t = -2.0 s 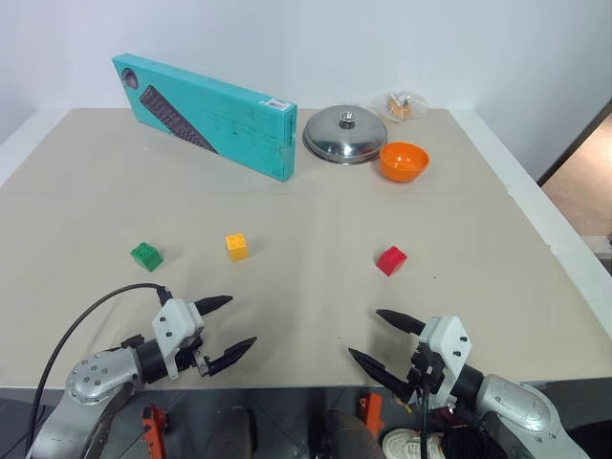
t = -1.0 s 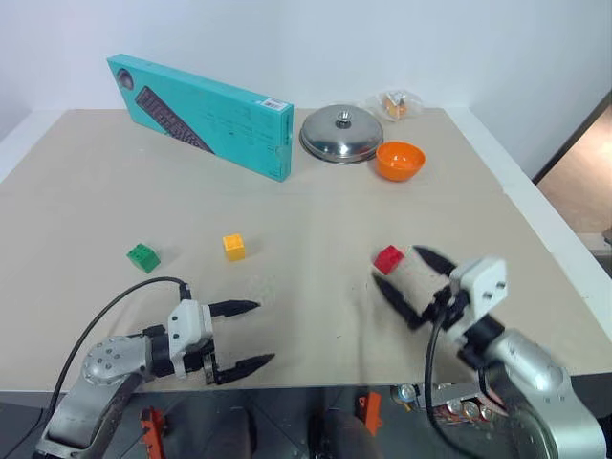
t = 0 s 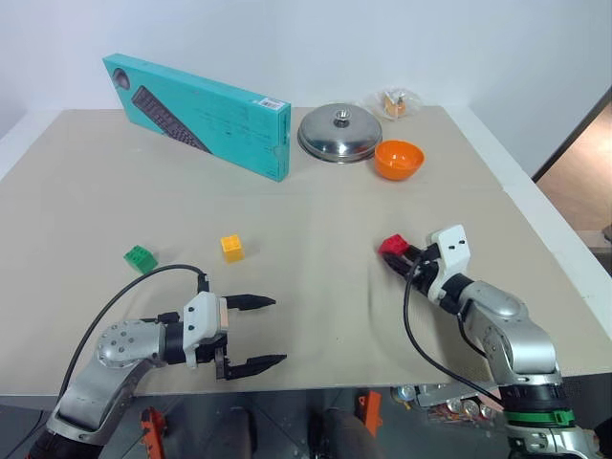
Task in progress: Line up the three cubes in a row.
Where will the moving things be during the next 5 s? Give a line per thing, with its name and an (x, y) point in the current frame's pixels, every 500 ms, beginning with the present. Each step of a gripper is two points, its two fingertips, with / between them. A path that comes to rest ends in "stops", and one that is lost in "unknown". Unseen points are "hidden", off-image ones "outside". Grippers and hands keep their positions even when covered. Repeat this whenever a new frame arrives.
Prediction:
red cube: (394, 248) (347, 256) (326, 275) (317, 280) (309, 286) stops
green cube: (142, 259) (142, 259) (142, 259) (142, 259) (142, 259) (142, 259) (142, 259) (137, 260) (175, 278) (230, 290) (263, 285)
left gripper: (276, 301)/(287, 356) (265, 297)/(279, 347) (253, 296)/(271, 342) (252, 297)/(271, 343) (251, 297)/(271, 343) (180, 265)/(218, 285) (119, 246)/(160, 258) (128, 252)/(164, 265) (167, 272)/(194, 287) (223, 282)/(242, 302) (259, 275)/(273, 299)
right gripper: (404, 246)/(382, 252) (355, 250)/(339, 266) (331, 263)/(320, 288) (319, 268)/(314, 300) (307, 273)/(307, 311) (291, 236)/(289, 285) (290, 224)/(282, 273) (302, 223)/(292, 272) (314, 226)/(305, 275) (326, 242)/(318, 290) (329, 253)/(321, 301)

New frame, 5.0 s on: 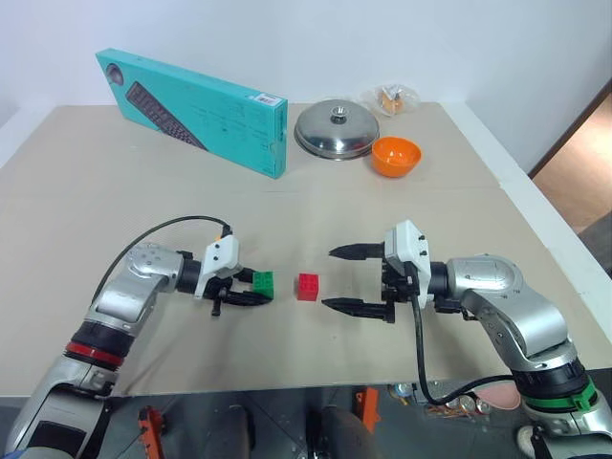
left gripper: (259, 275)/(273, 299) (253, 277)/(266, 302) (256, 281)/(268, 305) (252, 270)/(262, 300) (248, 259)/(256, 294) (237, 236)/(249, 275) (211, 216)/(245, 232) (207, 233)/(249, 238) (211, 240)/(251, 243) (219, 244)/(248, 243) (214, 241)/(240, 241)
right gripper: (329, 253)/(321, 301) (329, 255)/(321, 304) (329, 255)/(321, 304) (329, 255)/(322, 304) (330, 255)/(322, 303) (329, 254)/(321, 303) (330, 257)/(324, 305) (333, 258)/(327, 307) (333, 256)/(327, 305) (335, 255)/(327, 303) (330, 236)/(319, 283)

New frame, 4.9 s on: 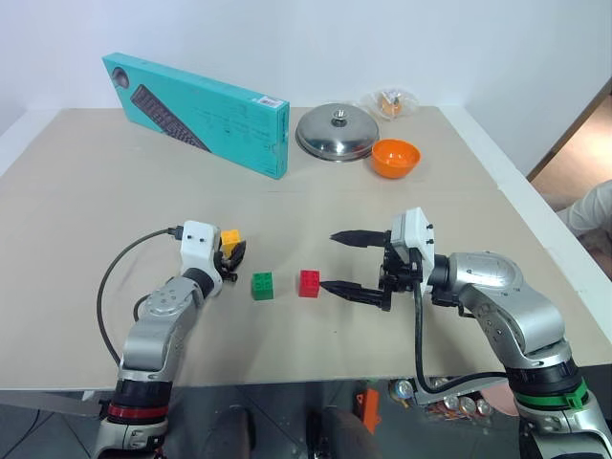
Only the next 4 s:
yellow cube: (230, 243) (201, 242) (208, 270) (214, 282) stops
left gripper: (219, 242)/(246, 240) (193, 235)/(217, 244) (203, 260)/(222, 277) (209, 271)/(228, 289) (201, 275)/(225, 288) (199, 273)/(224, 284) (201, 274)/(226, 285) (201, 272)/(231, 293) (199, 223)/(229, 253)
right gripper: (330, 237)/(319, 284) (329, 233)/(318, 280) (329, 233)/(319, 279) (331, 235)/(321, 282) (333, 237)/(323, 282) (334, 236)/(323, 282) (334, 236)/(323, 282) (334, 236)/(324, 282) (335, 219)/(323, 264)

